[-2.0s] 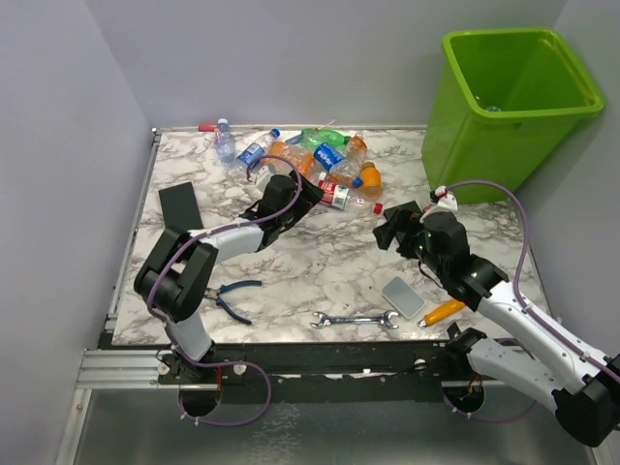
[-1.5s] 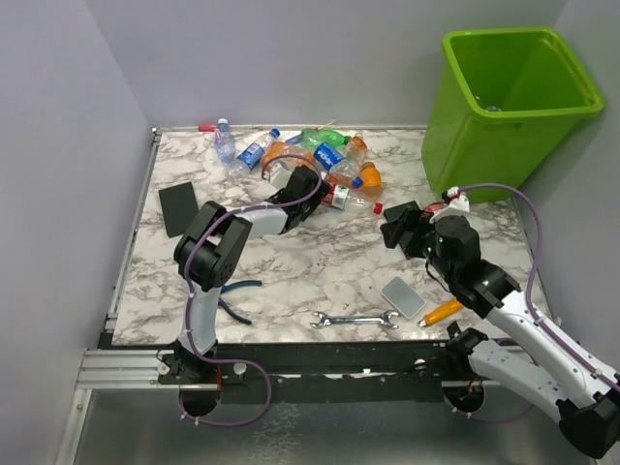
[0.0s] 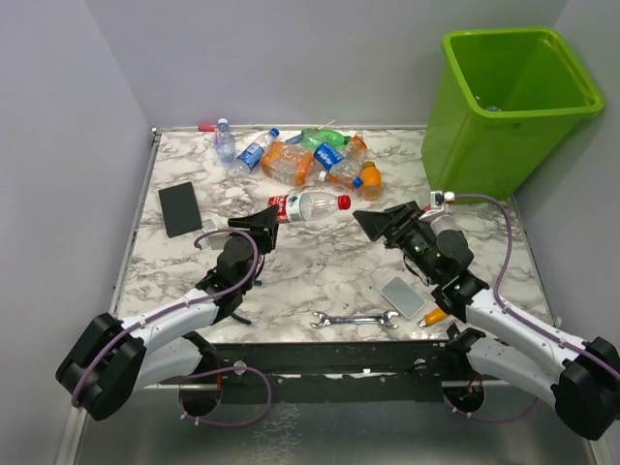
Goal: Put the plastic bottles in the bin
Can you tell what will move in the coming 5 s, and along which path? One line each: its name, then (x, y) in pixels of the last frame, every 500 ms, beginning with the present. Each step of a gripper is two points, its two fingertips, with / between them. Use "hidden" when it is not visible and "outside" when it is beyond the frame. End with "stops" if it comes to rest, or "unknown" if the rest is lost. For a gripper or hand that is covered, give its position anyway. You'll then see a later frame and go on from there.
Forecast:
clear bottle with red label: (304, 206) (305, 206) (308, 208) (330, 228) (337, 244) (329, 249) (328, 249) (323, 246) (324, 245) (354, 209) (467, 66)
robot's left gripper: (276, 216)/(275, 206) (277, 215)/(275, 205) (279, 217)/(278, 205) (252, 183)/(282, 176) (325, 220)/(337, 258) (336, 243)/(343, 277) (331, 257)/(336, 269) (332, 248)/(338, 259) (330, 246)/(337, 257) (308, 223)/(333, 249) (257, 201)/(293, 212)
robot's right gripper: (356, 211)/(371, 215) (336, 205)/(348, 207) (337, 205)/(341, 206) (363, 198)/(371, 195) (357, 235)/(365, 230) (350, 230)/(356, 223) (344, 232)/(359, 216) (331, 212)/(344, 201) (323, 207)/(330, 202) (340, 181)/(347, 177) outside

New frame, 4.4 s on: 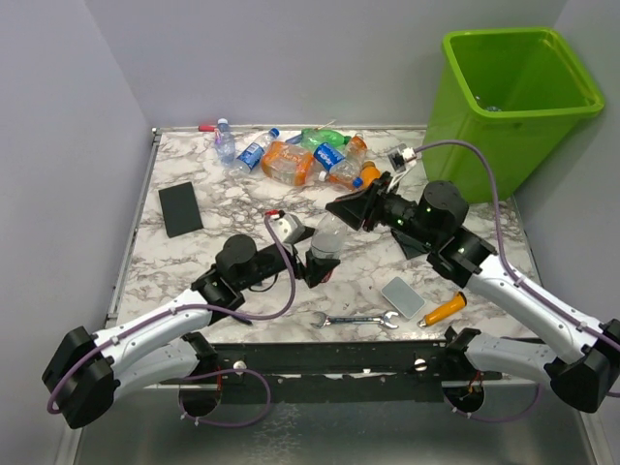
clear bottle with red label: (327, 243) (467, 66) hidden hidden hidden hidden (510, 107) stops
Pepsi bottle with blue cap: (333, 161) (333, 161) (333, 161) (333, 161) (333, 161) (333, 161) (333, 161) (332, 161) (330, 159) (329, 157) (327, 182)
robot's left gripper: (319, 231)/(340, 259) (262, 201)/(297, 214) (246, 201)/(283, 208) (247, 203)/(284, 210) (252, 207)/(288, 214) (251, 198)/(288, 201) (253, 197)/(288, 197) (248, 210)/(283, 211) (248, 207)/(283, 207) (248, 206)/(283, 207) (244, 199)/(280, 201)
robot's right gripper: (329, 203)/(335, 199) (510, 15)/(527, 19) outside/(552, 2) (527, 25)/(559, 52) outside (363, 186)/(394, 187) (367, 196)/(396, 202) (339, 172)/(364, 170) (339, 182)/(356, 178) (343, 190)/(352, 188) (341, 194)/(350, 191)

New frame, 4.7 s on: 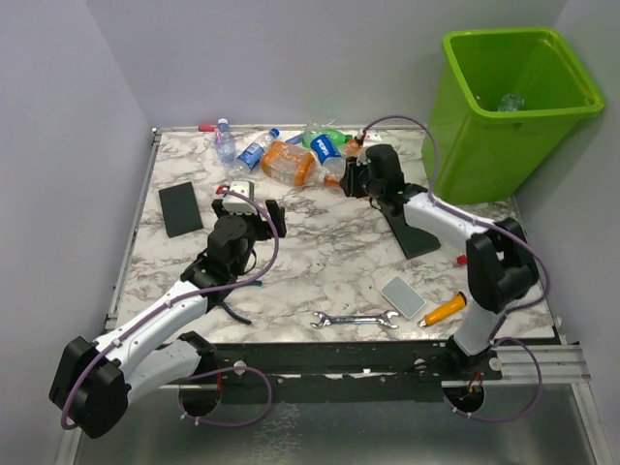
Pepsi bottle with blue cap: (327, 153) (326, 202) (326, 243) (328, 249) (325, 247) (328, 224) (330, 223) (332, 224) (334, 226) (420, 110) hidden
robot's left gripper: (248, 206)/(282, 207) (263, 199)/(297, 216) (310, 218)/(316, 257) (323, 233)/(319, 262) (319, 236)/(320, 251) (326, 232)/(336, 244) (335, 238)/(343, 249) (337, 241)/(345, 251) (332, 235)/(350, 259) (301, 214)/(328, 238) (281, 206)/(313, 223)
robot's right gripper: (342, 183)/(351, 181) (350, 233)/(358, 230) (360, 265)/(367, 262) (363, 270)/(369, 267) (357, 257)/(376, 244) (386, 205)/(411, 196) (358, 196)/(378, 185) (329, 188)/(346, 174) (330, 191)/(336, 186) (444, 59)/(459, 58) outside

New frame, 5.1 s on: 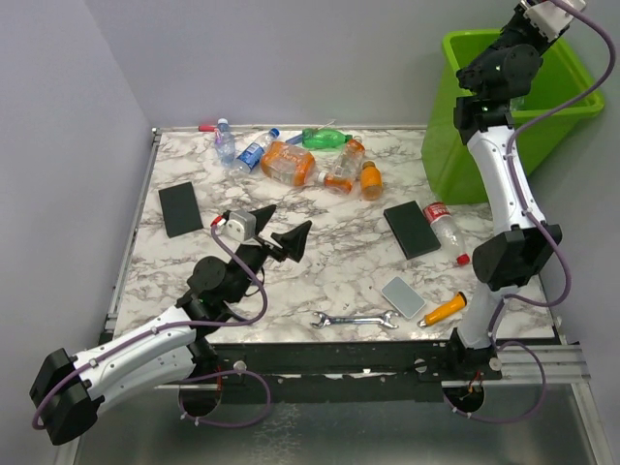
clear bottle with red label: (444, 226) (444, 226) (444, 226) (444, 226) (444, 226) (442, 224) (438, 222) stops
robot's left gripper: (277, 205)/(310, 220) (276, 206)/(309, 220) (275, 208)/(309, 221) (264, 210)/(301, 217) (261, 213)/(298, 223) (264, 211)/(301, 221) (269, 212)/(305, 224) (274, 213)/(309, 226) (276, 214)/(311, 228) stops
robot's right gripper: (552, 3)/(563, 13) (509, 28)/(539, 54) outside (384, 128)/(415, 131) (434, 210)/(461, 231) (446, 231)/(473, 252) (436, 231)/(462, 251) (430, 236)/(456, 256) (430, 246)/(450, 262) (431, 249)/(443, 259) (424, 253)/(446, 270)

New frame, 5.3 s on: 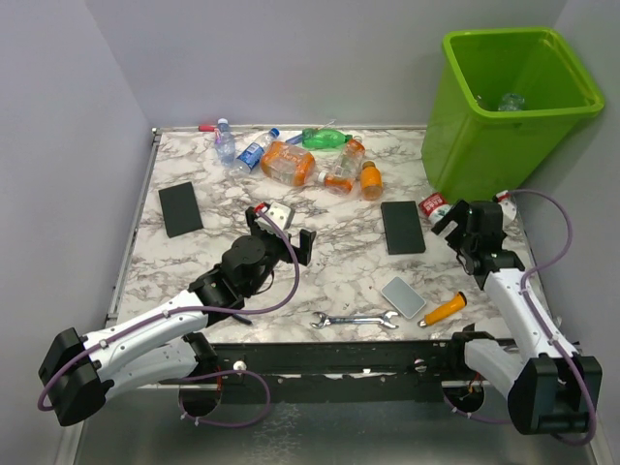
robot's left gripper: (280, 216)/(315, 231) (282, 217)/(316, 232) (283, 217)/(317, 233) (284, 218)/(318, 234) (285, 219)/(319, 235) (287, 220)/(321, 237) (288, 221)/(321, 238) stops
robot's right gripper: (440, 224)/(466, 245) (441, 216)/(468, 235) (430, 218)/(456, 236) (460, 211)/(481, 237) (469, 230)/(474, 260) (472, 228)/(467, 250) (470, 229)/(464, 248) (470, 230)/(469, 235) (481, 210)/(479, 232) (469, 225)/(466, 251) (468, 231)/(465, 243)

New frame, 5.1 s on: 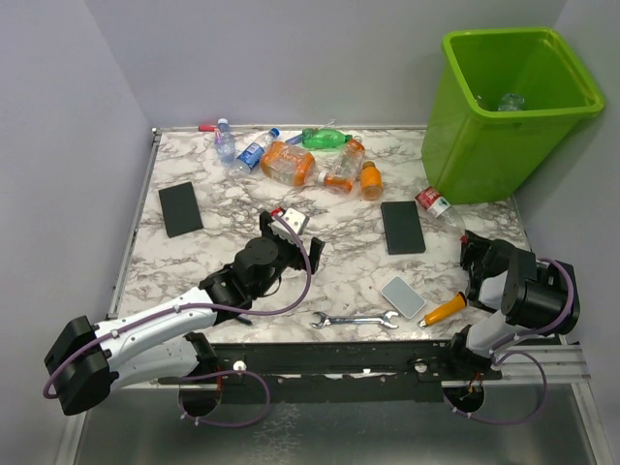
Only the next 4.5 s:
clear bottle with red label: (439, 208) (439, 194) (413, 190) (367, 217) (361, 233) (355, 243) (348, 227) (341, 219) (331, 215) (326, 214)
robot's left gripper: (291, 224)/(323, 241) (291, 224)/(323, 241) (272, 211)/(308, 224) (328, 214)/(346, 256) (346, 236)/(356, 273) (342, 219)/(356, 247) (349, 231)/(359, 258) (345, 238)/(351, 249) (340, 227)/(347, 240) (337, 227)/(346, 239)
robot's right gripper: (468, 233)/(465, 243) (475, 225)/(472, 233) (450, 186)/(454, 192) (389, 202)/(397, 199) (371, 213)/(378, 208) (380, 201)/(388, 194) (370, 192)/(378, 185) (359, 197)/(377, 180) (349, 186)/(362, 179) (323, 180)/(333, 174)

